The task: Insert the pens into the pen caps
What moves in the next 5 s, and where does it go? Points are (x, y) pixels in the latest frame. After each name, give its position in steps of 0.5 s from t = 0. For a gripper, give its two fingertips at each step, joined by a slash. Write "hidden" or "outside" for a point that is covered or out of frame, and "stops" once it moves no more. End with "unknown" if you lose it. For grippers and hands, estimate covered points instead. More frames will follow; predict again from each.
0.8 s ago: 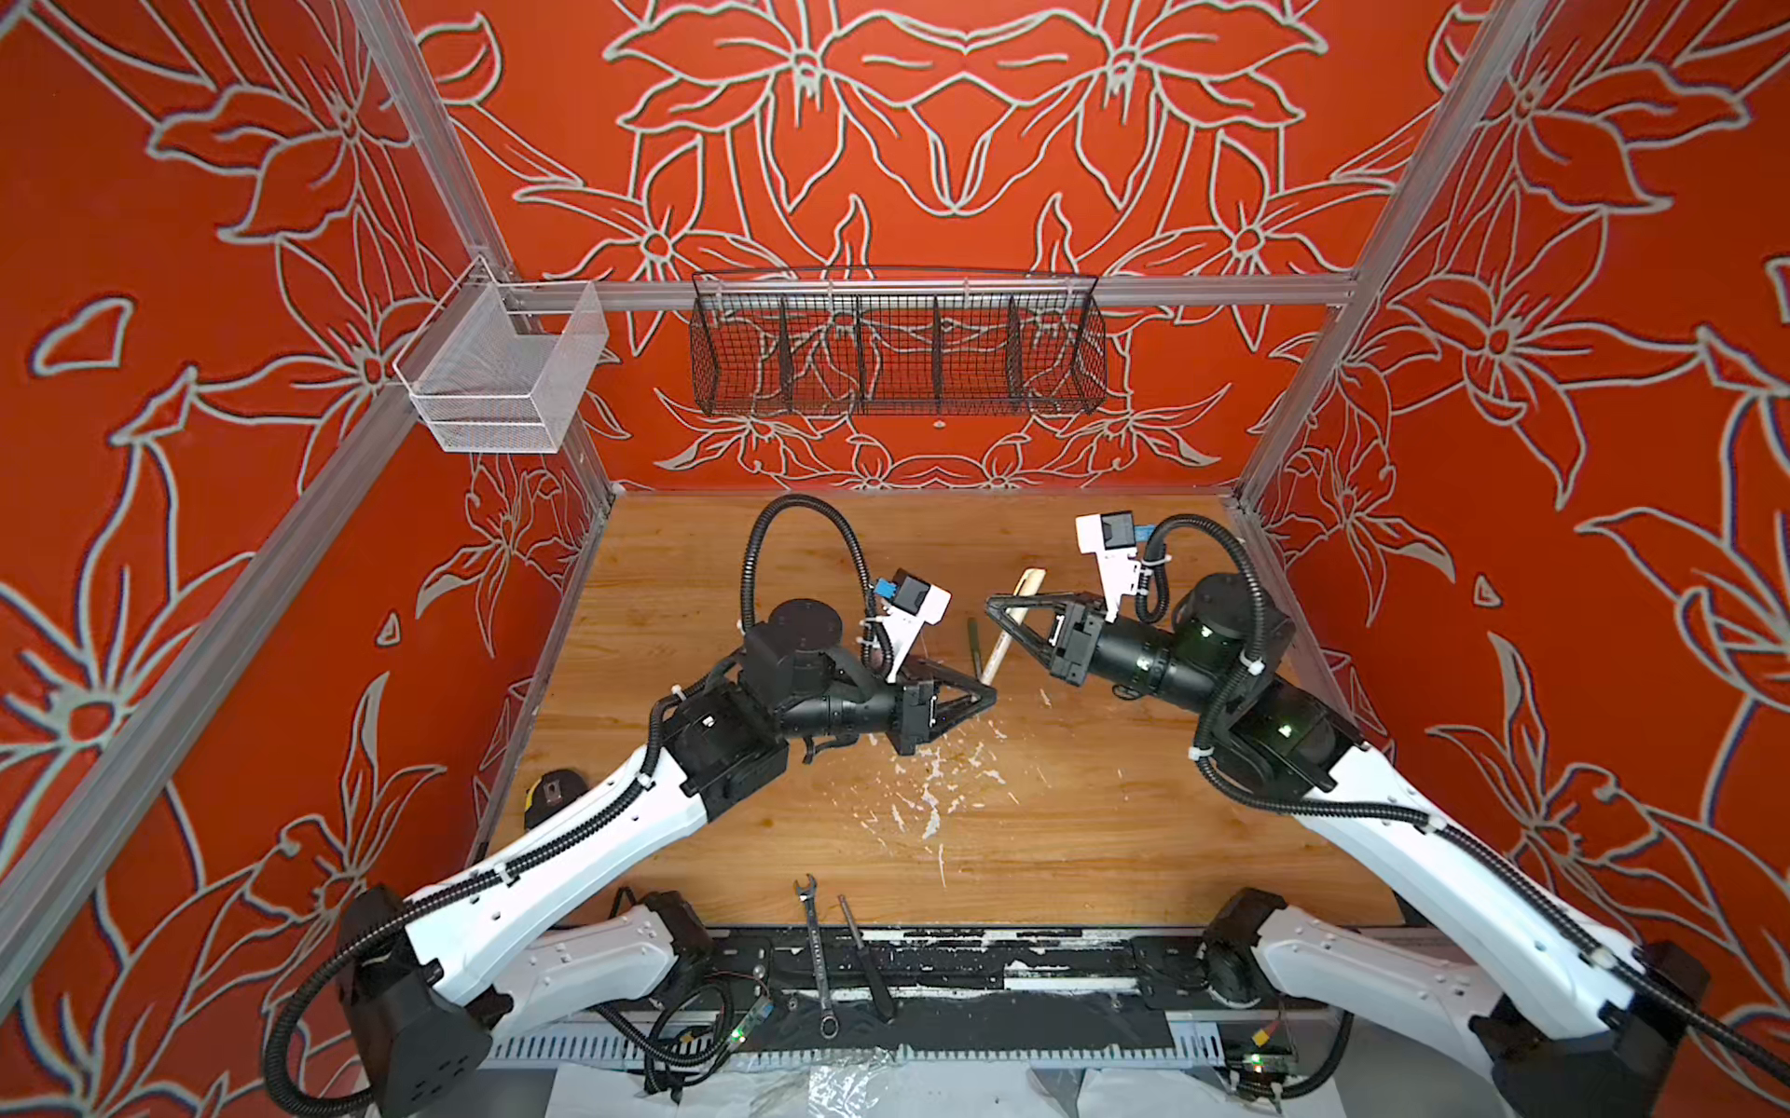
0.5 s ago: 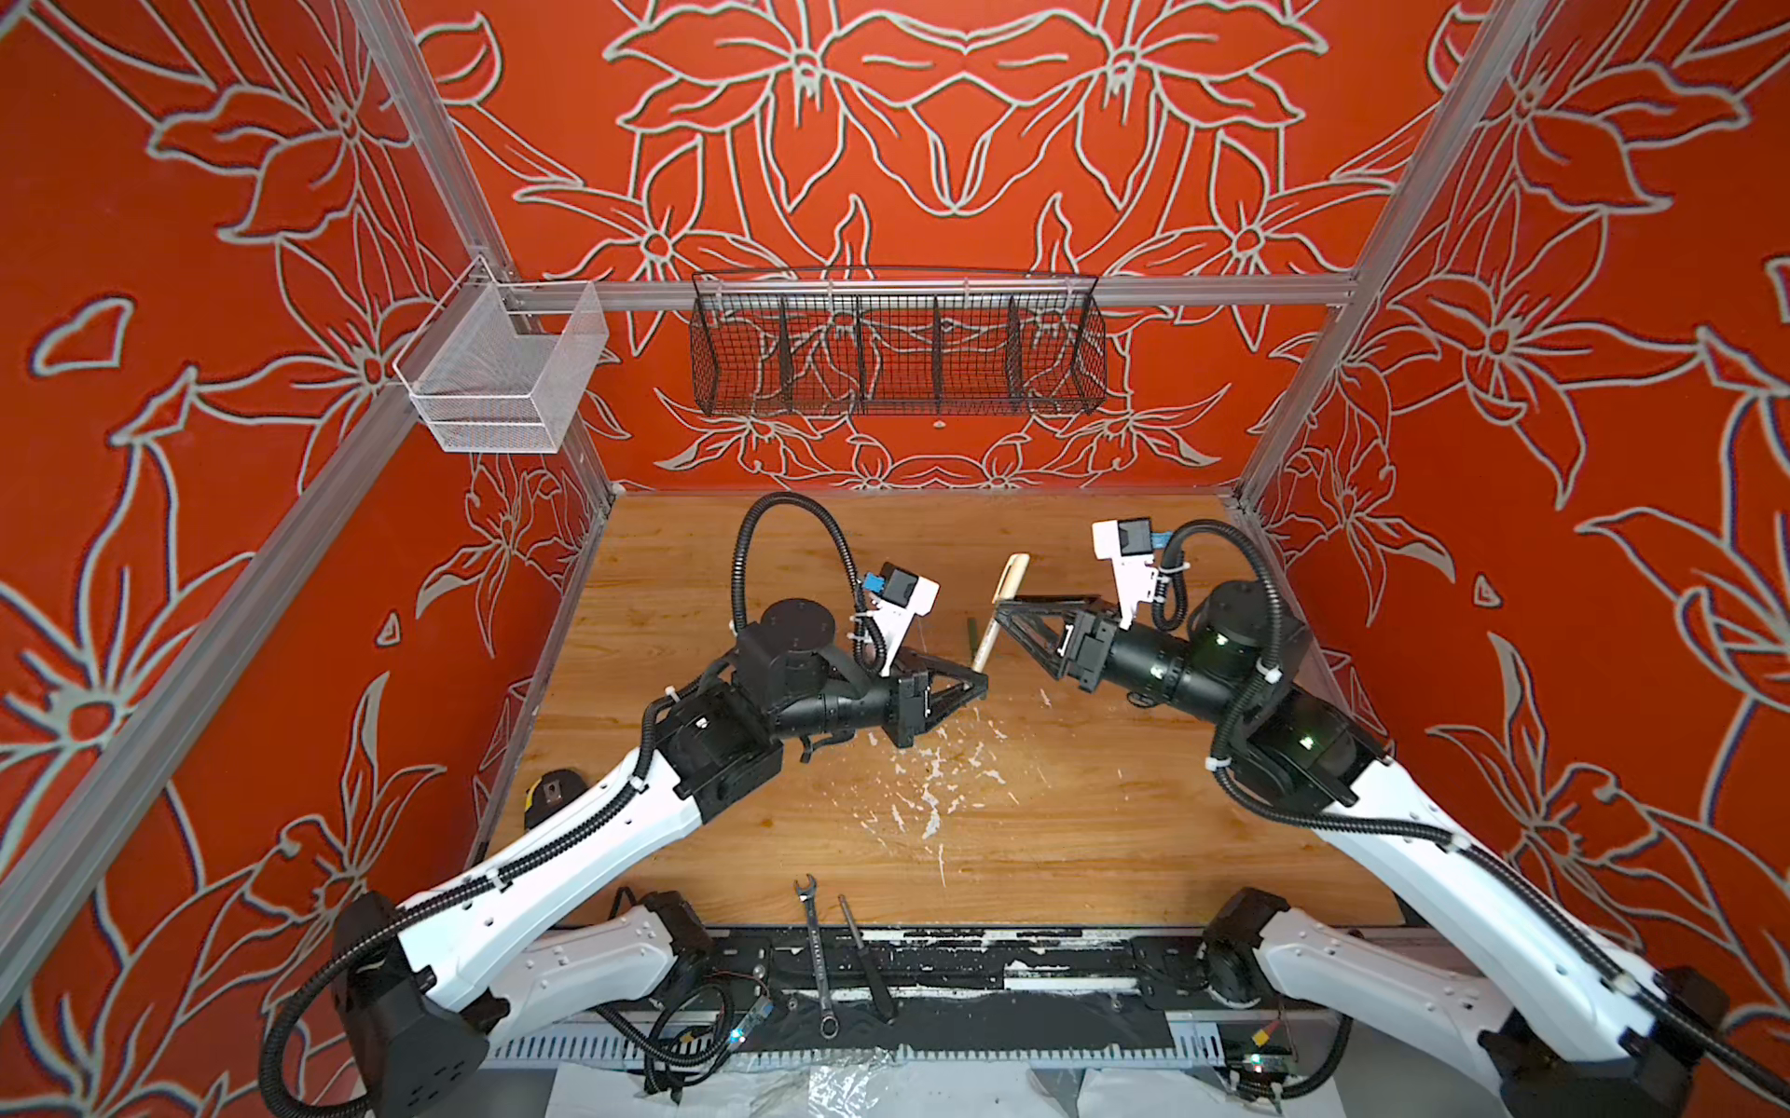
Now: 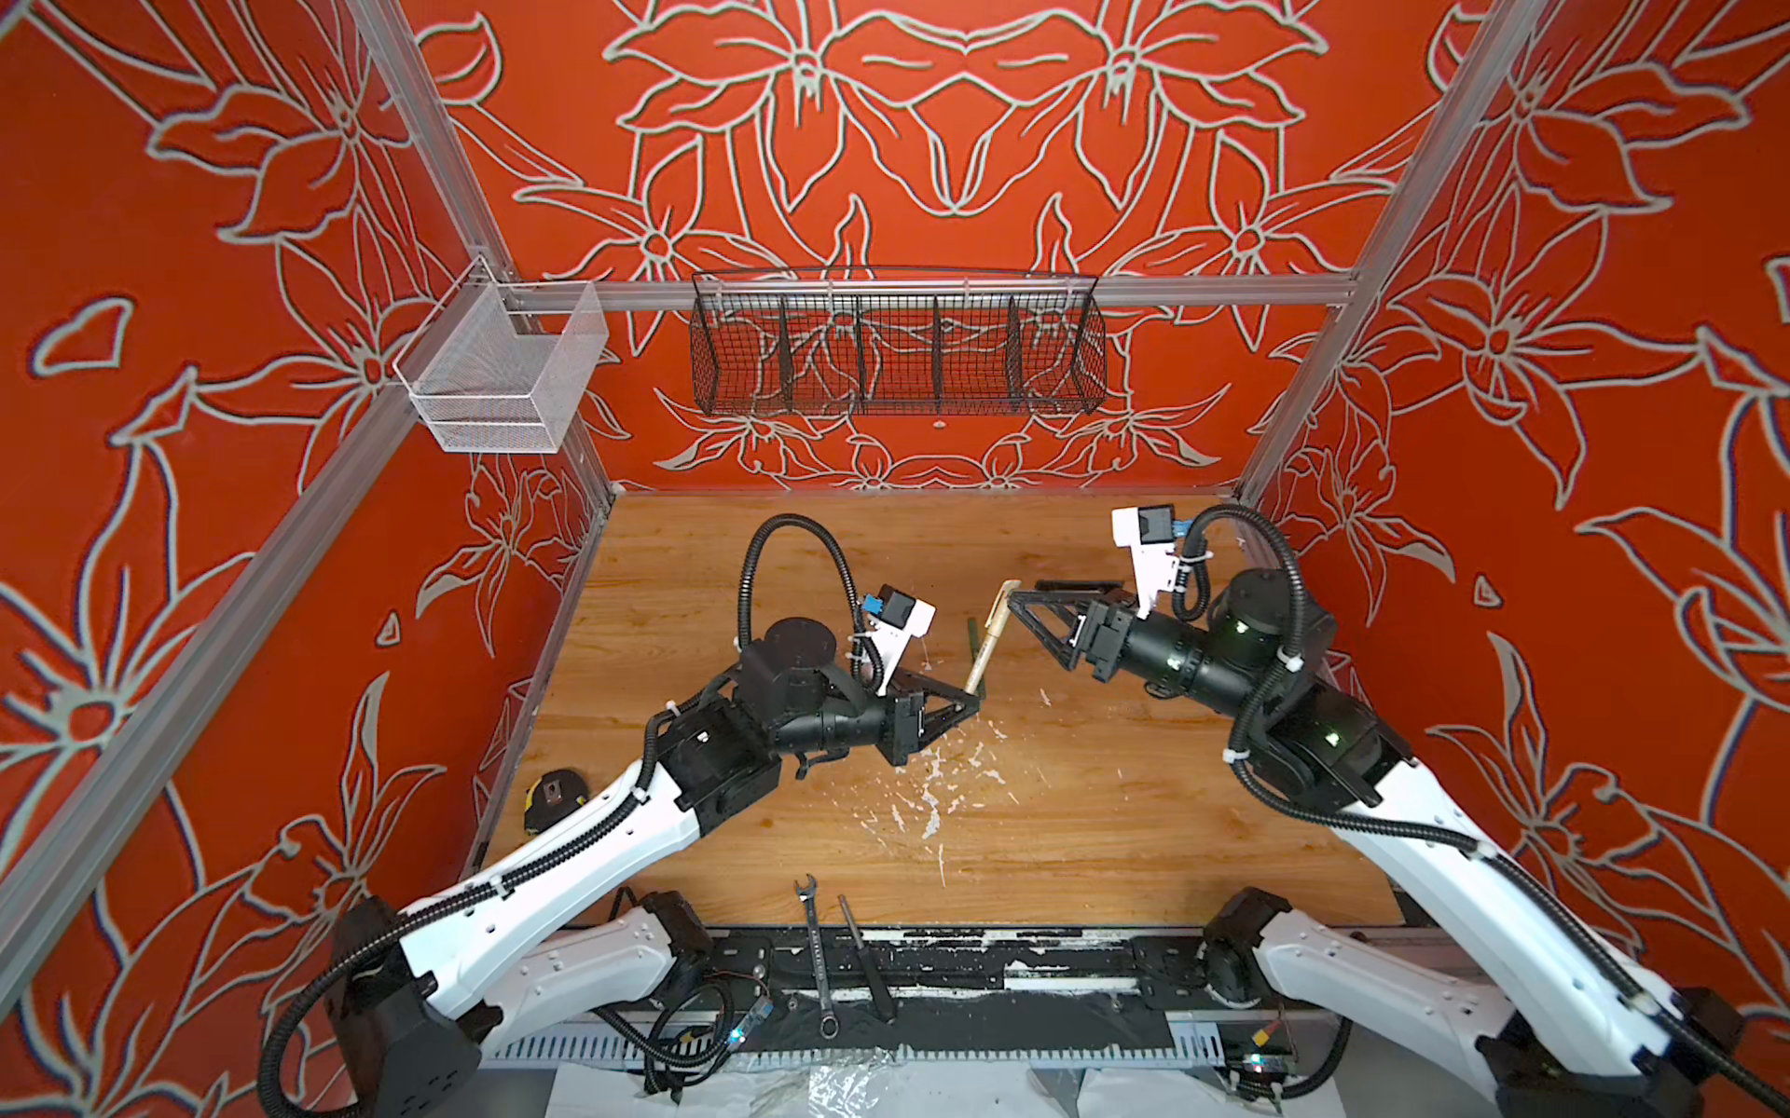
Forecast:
beige pen with cap: (990, 637) (983, 642) (984, 643) (984, 638) (1001, 620) (1010, 616) (1005, 622) (988, 631) (973, 663) (959, 704) (927, 709)
left gripper: (979, 699)/(979, 707) (972, 703)/(972, 712) (973, 704)/(973, 713) (969, 693)/(969, 702) (984, 671)/(984, 682) (995, 663)/(995, 672) (992, 667)/(992, 675) (977, 678)/(977, 686) (959, 657)/(957, 668) (906, 638)/(903, 653) (781, 693)/(782, 713)
right gripper: (1012, 590)/(1007, 601) (999, 580)/(991, 589) (991, 579)/(983, 587) (995, 574)/(986, 582) (1011, 559)/(1005, 567) (1027, 557)/(1019, 565) (1023, 563)/(1015, 572) (1001, 576)/(993, 584) (978, 601)/(971, 610) (952, 632)/(947, 643) (910, 651)/(907, 663)

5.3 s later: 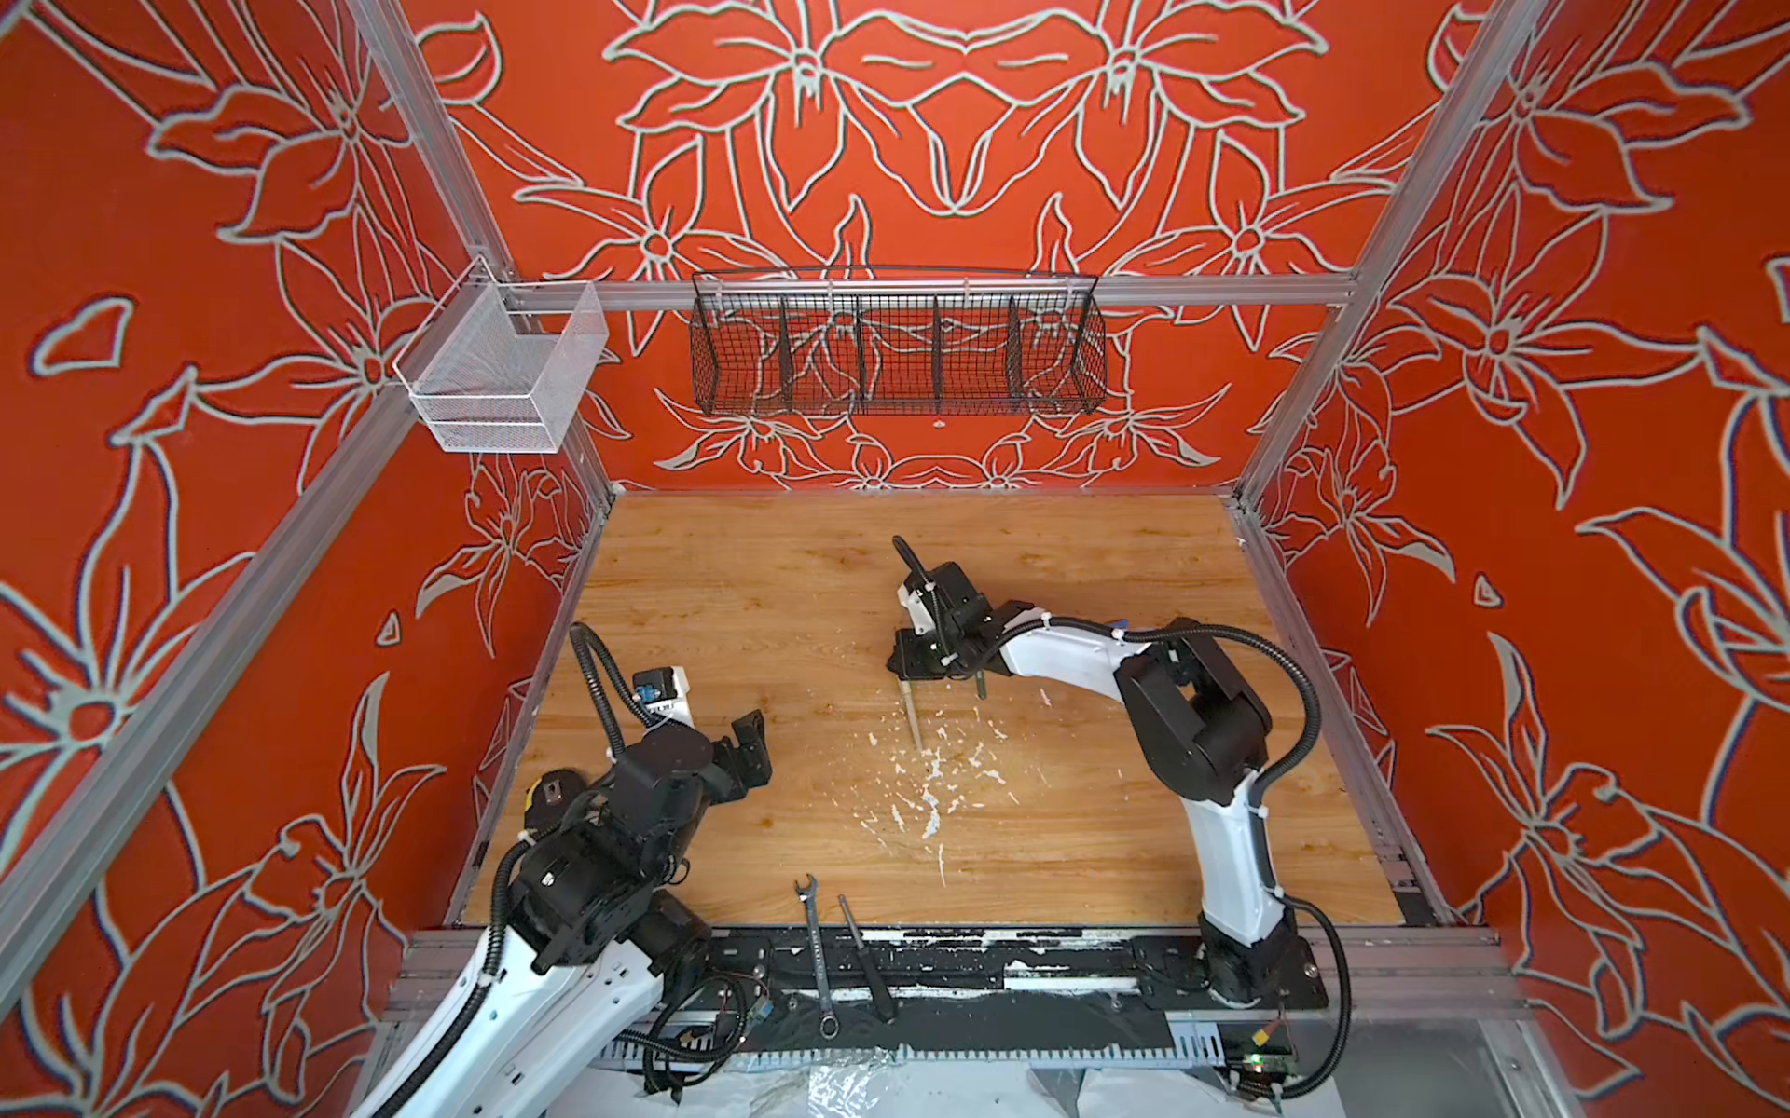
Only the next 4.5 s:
left gripper: (758, 710)/(764, 729) (764, 707)/(770, 725) (788, 706)/(792, 727) (864, 721)/(860, 750) (902, 707)/(897, 735) (909, 702)/(906, 728) (909, 702)/(906, 729) (867, 651)/(867, 676) (722, 702)/(738, 713) (740, 670)/(752, 679)
right gripper: (895, 654)/(892, 668) (899, 647)/(894, 658) (902, 642)/(899, 653) (908, 640)/(902, 651) (904, 646)/(899, 659) (905, 643)/(900, 656) (909, 637)/(903, 651) (1026, 593)/(1018, 604) (1147, 685)/(1138, 707) (1133, 661)/(1124, 683)

